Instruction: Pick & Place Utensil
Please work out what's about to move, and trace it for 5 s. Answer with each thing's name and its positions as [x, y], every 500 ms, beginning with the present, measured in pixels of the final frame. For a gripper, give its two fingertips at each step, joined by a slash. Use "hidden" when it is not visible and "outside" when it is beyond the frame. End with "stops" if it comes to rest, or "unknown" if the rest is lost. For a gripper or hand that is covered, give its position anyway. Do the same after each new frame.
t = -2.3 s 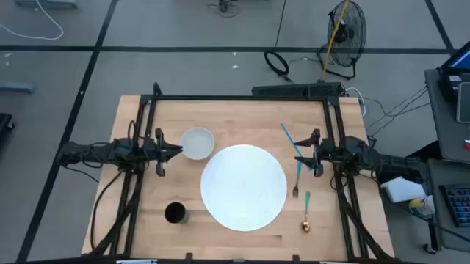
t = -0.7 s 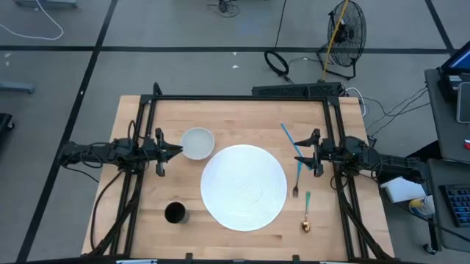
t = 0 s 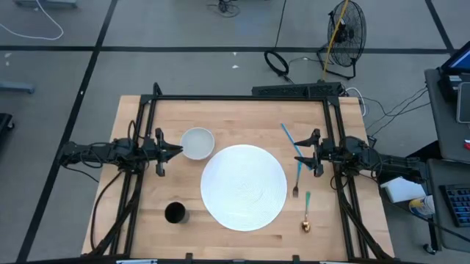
robot's left gripper: [183, 148]/[183, 151] [183, 148]/[183, 151] [183, 148]/[183, 150] [182, 146]/[183, 148] [182, 143]/[182, 145] [182, 140]/[182, 143] [174, 140]/[174, 142] [170, 116]/[174, 122] [182, 110]/[188, 120] [181, 109]/[188, 116] [182, 116]/[189, 121]
robot's right gripper: [293, 160]/[292, 148] [293, 160]/[292, 148] [293, 160]/[292, 148] [294, 157]/[294, 145] [295, 154]/[295, 141] [295, 156]/[295, 143] [300, 153]/[298, 141] [302, 144]/[302, 130] [283, 144]/[284, 129] [285, 126]/[293, 116] [282, 130]/[288, 120]

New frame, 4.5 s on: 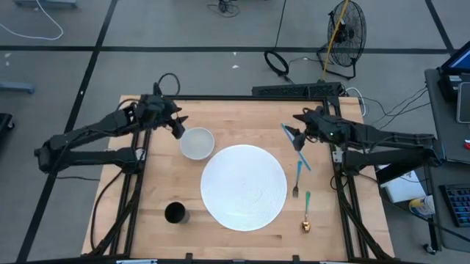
white bowl: [198, 144] [198, 144] [198, 144] [199, 147] [200, 150] [200, 150] [200, 150] [200, 150] [197, 152] [203, 149] [212, 160]
robot's left gripper: [181, 109]/[188, 116] [182, 116]/[189, 121] [185, 123]/[191, 128] [187, 126]/[193, 131] [189, 124]/[194, 130] [190, 134]/[193, 141] [187, 139]/[191, 145] [187, 140]/[190, 145] [188, 139]/[188, 140] [195, 136]/[195, 136] [209, 144]/[209, 144]
robot's right gripper: [285, 126]/[293, 116] [282, 130]/[288, 120] [281, 131]/[288, 121] stops

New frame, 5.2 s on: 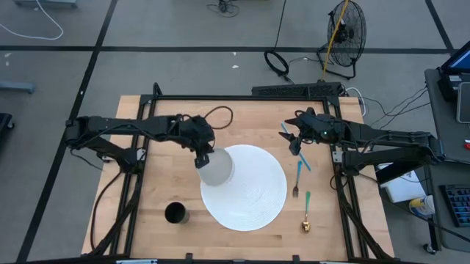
white bowl: [216, 167] [225, 180] [229, 182] [228, 181] [228, 184] stops
robot's left gripper: [214, 151]/[214, 151] [224, 163]/[224, 163] [227, 165]/[227, 165] [227, 164]/[227, 164] [226, 168]/[226, 169] [225, 166]/[226, 169] [228, 162]/[228, 168] [213, 137]/[214, 145] [189, 130]/[191, 137] [179, 127]/[183, 134] [179, 128]/[183, 134]
robot's right gripper: [279, 132]/[284, 121] [278, 132]/[284, 121] [281, 134]/[286, 124] [281, 135]/[286, 124] [281, 135]/[287, 125] [281, 135]/[287, 125] [282, 135]/[287, 125] [282, 143]/[286, 132] [281, 146]/[284, 135] [280, 144]/[285, 133] [280, 159]/[285, 151]

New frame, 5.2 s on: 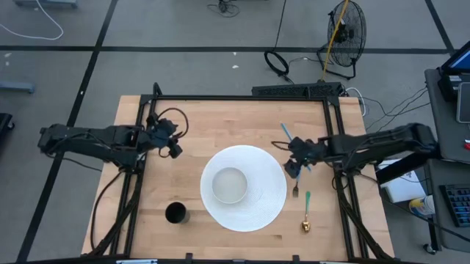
blue-handled fork: [297, 180] [297, 180] [297, 180] [297, 180] [296, 180] [295, 177] [293, 172] [291, 166] [282, 164] [269, 162] [256, 161]
robot's left gripper: [178, 126]/[183, 132] [179, 130]/[184, 135] [178, 129]/[182, 135] [178, 129]/[183, 135] [178, 129]/[183, 135] [178, 129]/[183, 135] [179, 129]/[183, 135] [180, 129]/[184, 134] [180, 127]/[185, 132] [190, 132]/[194, 138] [198, 137]/[201, 144]
robot's right gripper: [283, 165]/[290, 157] [292, 169]/[301, 164] [294, 178]/[304, 175] [294, 180]/[305, 178] [295, 179]/[301, 177] [297, 179]/[299, 178] [298, 176]/[298, 176] [295, 168]/[295, 168] [287, 161]/[287, 161] [271, 155]/[271, 155] [254, 155]/[254, 155]

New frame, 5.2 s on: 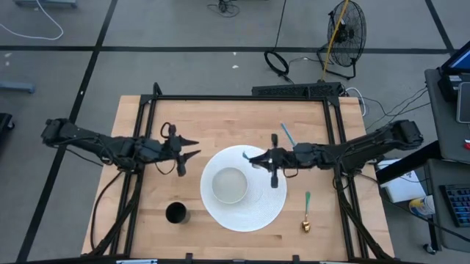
blue-handled fork: [251, 161] [242, 166] [232, 171] [226, 174] [227, 174] [227, 171] [227, 166] [228, 164] [228, 164] stops
robot's left gripper: [199, 143]/[201, 150] [198, 148]/[200, 156] [197, 147]/[199, 155] [196, 147]/[199, 155] [195, 144]/[198, 152] [200, 154]/[200, 162] [221, 158]/[221, 166] [227, 152]/[227, 161] [227, 155]/[227, 156] [227, 157]/[227, 157] [228, 163]/[228, 163]
robot's right gripper: [249, 160]/[249, 160] [235, 167]/[235, 167] [227, 173]/[227, 172] [225, 172]/[225, 172] [225, 174]/[225, 174] [224, 173]/[224, 173] [226, 166]/[226, 165] [227, 163]/[227, 163] [227, 162]/[227, 162] [227, 163]/[227, 162] [231, 170]/[233, 159]

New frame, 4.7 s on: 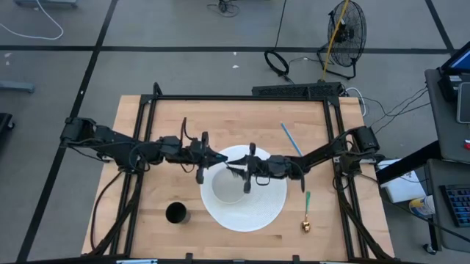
blue-handled fork: [228, 166] [225, 169] [228, 173] [228, 171] [228, 169] [228, 169] [229, 173] [230, 180] stops
robot's left gripper: [228, 159]/[228, 159] [228, 162]/[228, 162] [232, 165]/[232, 165] [233, 162]/[233, 162] [232, 160]/[232, 160] [232, 158]/[232, 160] [233, 154]/[233, 158] [233, 152]/[233, 158] [228, 148]/[228, 155] [222, 148]/[222, 155] [222, 148]/[222, 155]
robot's right gripper: [226, 165]/[227, 162] [240, 172]/[241, 158] [277, 164]/[278, 149] [287, 164]/[288, 150] [287, 166]/[287, 152] [287, 166]/[287, 152] [286, 168]/[287, 155] [286, 168]/[287, 155] [284, 178]/[288, 169] [286, 193]/[292, 187] [292, 195]/[300, 190]

